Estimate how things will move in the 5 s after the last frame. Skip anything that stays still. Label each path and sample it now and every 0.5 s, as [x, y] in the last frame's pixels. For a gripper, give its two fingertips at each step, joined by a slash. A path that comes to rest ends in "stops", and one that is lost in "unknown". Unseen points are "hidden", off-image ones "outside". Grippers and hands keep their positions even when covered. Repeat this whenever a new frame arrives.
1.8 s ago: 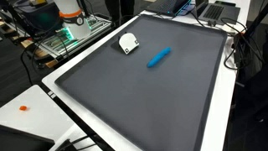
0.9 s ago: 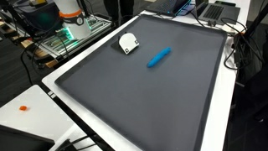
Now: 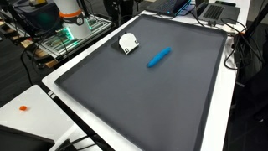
gripper: [120, 14]/[137, 11] [121, 20]/[137, 18] [122, 24]/[137, 23] [120, 31]/[135, 32] [121, 36]/[136, 38] [124, 38]/[138, 39] [127, 38]/[140, 40] [128, 41]/[141, 43] [132, 43]/[140, 45] [137, 44]/[138, 44] [136, 43]/[137, 43]

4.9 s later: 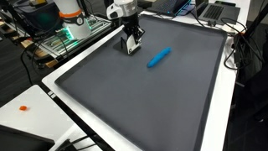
white dough cutter: [133, 43] [141, 36] [149, 29] [157, 23] [163, 29] [167, 32] [168, 34] [169, 36] [170, 38] [171, 42] [171, 44]
gripper: [136, 43]/[137, 43] [138, 33]/[139, 34] [145, 23]/[145, 23] [154, 25]/[155, 25] [161, 31]/[161, 31] [163, 35]/[163, 35] [163, 35]/[164, 35] [165, 37]/[165, 37] [166, 41]/[166, 41] [167, 45]/[167, 44] [167, 47]/[167, 46]

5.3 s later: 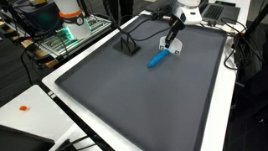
white dough cutter: [171, 45] [170, 46] [170, 47] [170, 45] [171, 42] [172, 41] [170, 42] [166, 45] [164, 47] stops
gripper: [167, 47]/[167, 47] [166, 48]/[166, 48] [166, 48]/[166, 48] [166, 46]/[167, 46] [167, 44]/[167, 44] [169, 41]/[169, 41] [166, 44]/[166, 44] [161, 47]/[162, 47] [160, 48]/[160, 48] [160, 50]/[160, 50] [160, 51]/[161, 50]

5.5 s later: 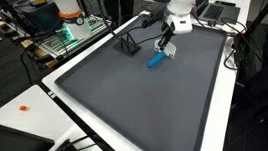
white dough cutter: [165, 49] [167, 46] [170, 44] [169, 45] [166, 48] [163, 50] [161, 51] [160, 52] [161, 52] [161, 51] [163, 49]
gripper: [161, 50]/[162, 50] [163, 48]/[163, 47] [165, 46]/[166, 46] [165, 47]/[166, 46] [161, 50]/[162, 50] [158, 52]/[158, 52] [157, 53]/[157, 53] [156, 54]/[156, 54] [157, 53]/[157, 52] [157, 52]/[157, 52] [159, 51]/[159, 50]

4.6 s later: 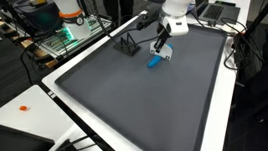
white dough cutter: [161, 51] [163, 49] [162, 50] [159, 53] [157, 55] [156, 56] [156, 56] [156, 56] [158, 53] [163, 45] [162, 38]
gripper: [157, 52]/[157, 52] [159, 50]/[159, 50] [157, 52]/[157, 52] [154, 55]/[154, 55] [152, 56]/[153, 56] [152, 57]/[152, 57] [152, 57]/[152, 57] [152, 57]/[153, 56] [154, 55]/[154, 54] [159, 47]/[160, 47] [158, 39]/[159, 39]

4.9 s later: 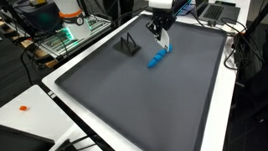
white dough cutter: [162, 39] [157, 35] [149, 35] [142, 38] [137, 41] [134, 43] stops
gripper: [159, 40]/[159, 40] [156, 34]/[157, 34] [148, 35]/[149, 35] [143, 37]/[144, 37] [139, 40]/[140, 40] [136, 42]/[137, 43] [136, 44]/[136, 44] [135, 45]/[136, 45] [135, 45]/[137, 45] [130, 43]/[141, 45] [126, 38]/[142, 38]

